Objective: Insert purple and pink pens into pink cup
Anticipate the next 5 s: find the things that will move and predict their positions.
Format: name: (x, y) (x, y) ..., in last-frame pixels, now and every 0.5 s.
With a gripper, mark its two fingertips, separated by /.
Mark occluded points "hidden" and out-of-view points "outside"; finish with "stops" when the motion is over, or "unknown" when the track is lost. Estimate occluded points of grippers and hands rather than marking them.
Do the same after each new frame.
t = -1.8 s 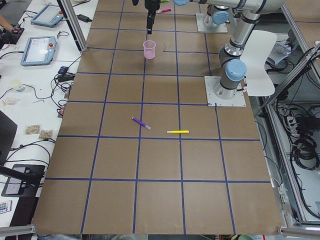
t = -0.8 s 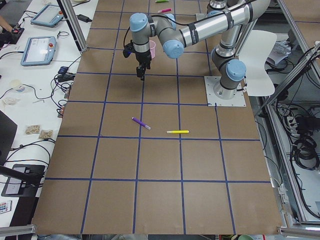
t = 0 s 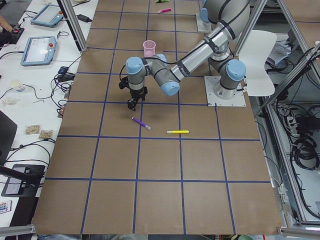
purple pen: (141, 124) (141, 124) (141, 124) (141, 124) (141, 123) (141, 123) (141, 123) (140, 117) (139, 109) (139, 101) (138, 99)
pink pen: (165, 10) (165, 10) (165, 10) (165, 10) (164, 10) (164, 7) (164, 4) (157, 2) (150, 5) (147, 19) (149, 31)
robot's left gripper: (135, 109)/(143, 100) (134, 121)/(142, 111) (133, 123)/(141, 114) (133, 123)/(141, 115) (135, 123)/(140, 117) (135, 123)/(140, 117) (136, 122)/(138, 120) (135, 119)/(137, 117) (134, 108)/(135, 106) (133, 101)/(134, 99) (132, 97)/(134, 96)
robot's right gripper: (159, 3)/outside (162, 9)/(157, 4) (164, 10)/(160, 5) (167, 13)/(162, 9) (167, 13)/(163, 10) (167, 12)/(166, 11) (166, 8)/(165, 7) (161, 0)/outside (152, 2)/(150, 2) (150, 17)/(149, 16) (153, 30)/(151, 29)

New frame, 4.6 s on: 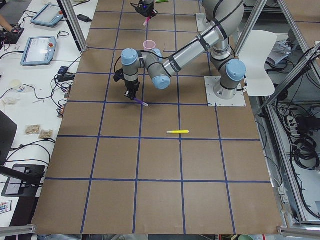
purple pen: (138, 101) (138, 99) (138, 98) (138, 98) (138, 86) (138, 72) (138, 59) (145, 39) stops
pink pen: (147, 20) (149, 32) (150, 41) (150, 45) (150, 46) stops
robot's left gripper: (133, 100)/(134, 98) (132, 97)/(134, 96) (132, 97)/(134, 96) (133, 97)/(134, 96) (133, 97)/(134, 96) (131, 87)/(132, 85) (132, 56)/(133, 54) (140, 34)/(141, 32) (141, 29)/(142, 28) (141, 31)/(142, 29) (139, 33)/(140, 31)
robot's right gripper: (151, 19)/(149, 18) (154, 31)/(152, 30) (154, 38)/(153, 36) (154, 41)/(152, 40) (155, 42)/(148, 37) (150, 27)/(142, 19) (149, 0)/outside outside outside outside outside

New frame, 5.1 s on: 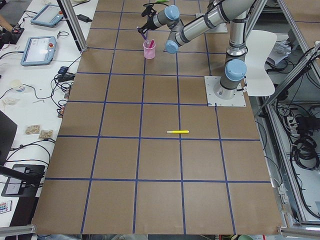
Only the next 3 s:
purple pen: (145, 38) (146, 40) (147, 43) (148, 45) (148, 47) stops
robot's left gripper: (139, 32)/(140, 31) (140, 34)/(141, 32) (142, 37)/(143, 36) (142, 41)/(143, 39) (141, 45)/(146, 38) (135, 43)/(140, 35) (133, 41)/(137, 32)

